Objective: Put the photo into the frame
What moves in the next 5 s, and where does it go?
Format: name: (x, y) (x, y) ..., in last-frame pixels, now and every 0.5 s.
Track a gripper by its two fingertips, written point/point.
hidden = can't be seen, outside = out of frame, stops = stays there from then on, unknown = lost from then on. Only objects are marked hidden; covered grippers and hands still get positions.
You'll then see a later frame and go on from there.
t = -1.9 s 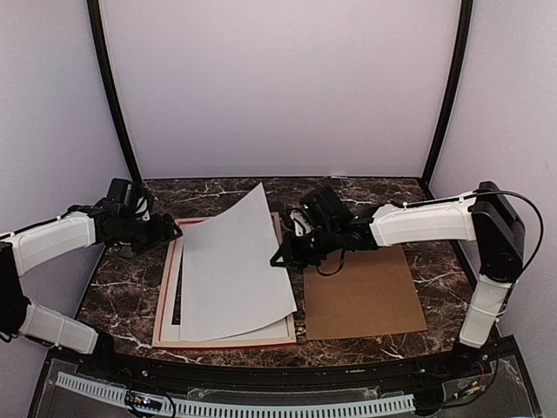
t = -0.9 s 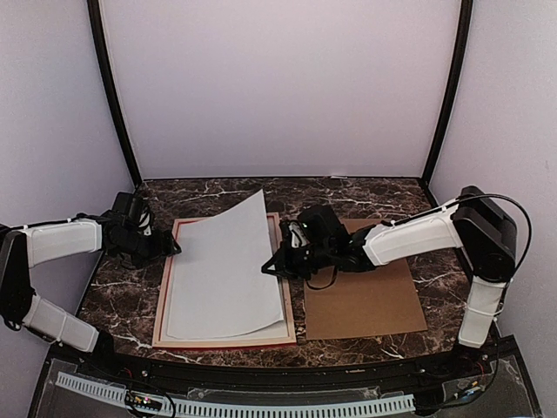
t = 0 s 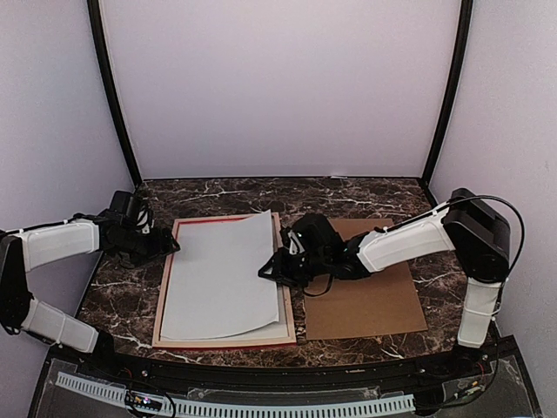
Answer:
brown backing board: (357, 275) (357, 275) (357, 275) (357, 275) (357, 275) (357, 275) (357, 275) (355, 275) (354, 273) (359, 260) (364, 250)
robot's left gripper: (156, 257)/(179, 247) (156, 253)/(179, 242) (158, 252)/(180, 242) (159, 245)/(182, 233) (215, 242)/(238, 237) (296, 244)/(324, 246) (300, 266)/(328, 271) (298, 265)/(327, 269) (297, 267)/(326, 265) (301, 269)/(329, 265) (311, 272)/(337, 267)
robot's right gripper: (259, 274)/(266, 277) (262, 277)/(275, 282) (261, 277)/(277, 281) (286, 266)/(308, 269) (373, 245)/(401, 252) (400, 258)/(425, 268) (396, 261)/(421, 271) (392, 259)/(414, 268) (394, 256)/(405, 263) (388, 219)/(392, 226) (376, 198)/(381, 210)

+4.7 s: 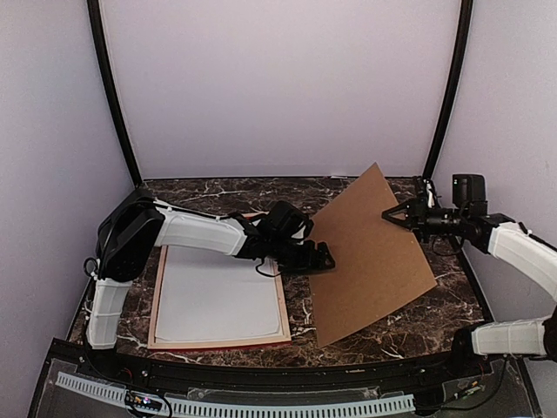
brown backing board: (366, 254) (362, 246) (348, 243) (329, 244) (307, 250) (307, 265) (293, 266) (241, 240) (212, 234) (192, 236) (187, 237)
robot's left gripper: (307, 271)/(334, 267) (311, 270)/(337, 266) (305, 205)/(331, 195) (303, 196)/(328, 184) (289, 207)/(305, 199) (280, 226)/(284, 224) (265, 227)/(266, 227) (197, 206)/(197, 205) (159, 212)/(159, 211) (144, 195)/(144, 193) (144, 198)/(145, 197)
robot's right gripper: (382, 215)/(386, 223) (372, 190)/(377, 203) (348, 191)/(355, 205) (321, 198)/(329, 211) (309, 203)/(317, 216) (322, 216)/(332, 228) (341, 213)/(352, 225) (343, 217)/(355, 228) (330, 238)/(345, 247) (271, 255)/(290, 255) (271, 268)/(283, 266)

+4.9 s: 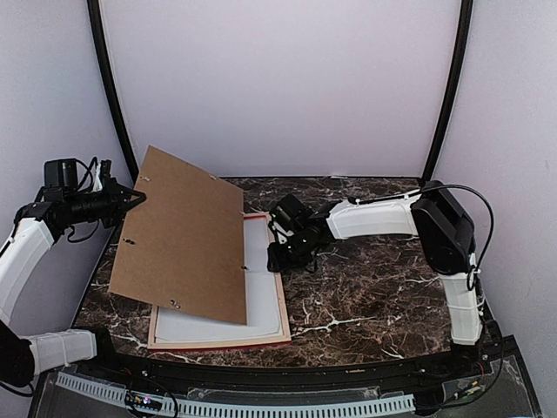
white photo sheet: (219, 275) (226, 278) (248, 278) (268, 273) stops
red-edged wooden picture frame: (219, 275) (227, 278) (249, 278) (269, 273) stops
brown backing board: (186, 237) (190, 241) (198, 240) (221, 243) (247, 250) (265, 257) (272, 260) stops
robot's left gripper: (144, 198)/(144, 197) (147, 204)/(147, 203) (149, 202)/(150, 201) (179, 203)/(179, 202) (207, 214)/(207, 213) (225, 222)/(225, 220) (230, 227)/(231, 226) stops
robot's right gripper: (270, 268)/(283, 266) (275, 266)/(281, 265) (310, 266)/(314, 266) (330, 267)/(334, 268) (330, 247)/(344, 250) (344, 241)/(359, 245) (345, 245)/(360, 249) (346, 247)/(360, 250) (345, 249)/(360, 252) stops

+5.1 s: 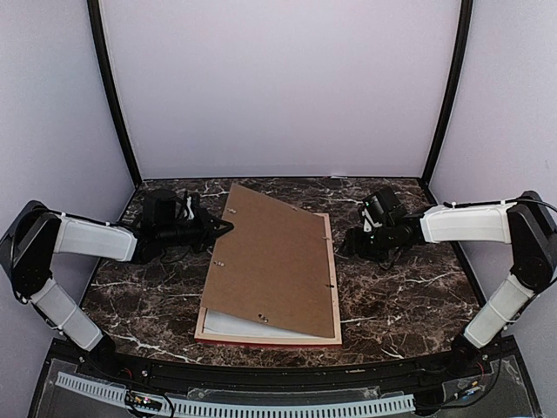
robot's left gripper: (231, 227)/(231, 226) (231, 227)/(231, 226) (233, 228)/(233, 227) (234, 233)/(234, 232) (234, 243)/(236, 238) (233, 248)/(237, 243) (233, 250)/(237, 245) stops
robot's right gripper: (341, 249)/(360, 254) (339, 249)/(362, 254) (338, 249)/(362, 254) (335, 252)/(359, 257) (317, 265)/(341, 264) (314, 279)/(336, 276) (312, 285)/(333, 282) (313, 287)/(335, 285) (314, 289)/(336, 289) (316, 272)/(342, 272) (317, 233)/(343, 231)

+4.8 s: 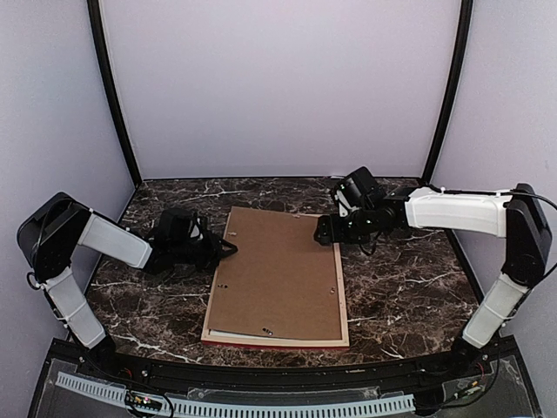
robot's right gripper: (316, 237)/(343, 236) (315, 233)/(339, 229) (311, 241)/(334, 237) (311, 241)/(333, 237) (309, 241)/(329, 241) (308, 230)/(330, 229) (309, 234)/(331, 232) (313, 237)/(334, 235) (313, 239)/(332, 239) stops

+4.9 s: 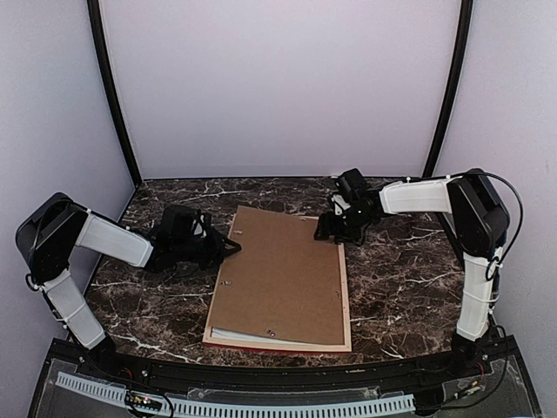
robot's left gripper: (236, 251)/(239, 248) (239, 251)/(242, 248) (240, 249)/(243, 247) (241, 249)/(243, 247) (241, 249)/(243, 247) (240, 249)/(243, 247) (239, 252)/(242, 249) (240, 256)/(245, 252) (242, 259)/(248, 255) (244, 260)/(251, 256) (244, 261)/(256, 255)
robot's right gripper: (315, 238)/(334, 241) (318, 239)/(337, 243) (317, 240)/(337, 245) (324, 234)/(346, 237) (323, 239)/(343, 241) (324, 238)/(343, 243) (321, 245)/(338, 251) (326, 231)/(346, 237) (331, 245)/(351, 250) (332, 251)/(351, 255) (333, 252)/(352, 254)

